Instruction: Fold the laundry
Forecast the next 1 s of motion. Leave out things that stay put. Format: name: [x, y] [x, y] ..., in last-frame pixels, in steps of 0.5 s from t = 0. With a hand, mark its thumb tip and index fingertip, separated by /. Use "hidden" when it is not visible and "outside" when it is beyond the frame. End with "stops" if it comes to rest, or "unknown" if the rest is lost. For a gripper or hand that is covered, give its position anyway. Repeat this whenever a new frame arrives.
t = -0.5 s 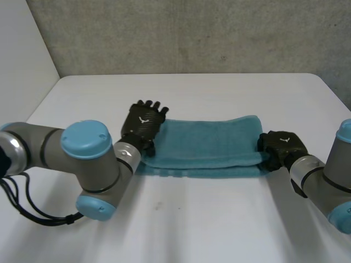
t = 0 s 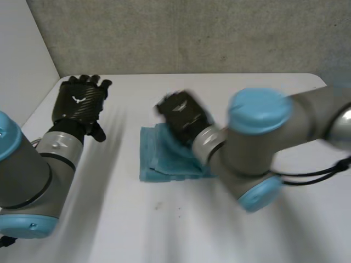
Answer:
left hand: [102, 139]/[110, 83] [155, 135]/[163, 84] [149, 166]/[154, 118]
right hand: [166, 125]/[157, 110] [196, 129]/[187, 81] [211, 145]/[200, 103]

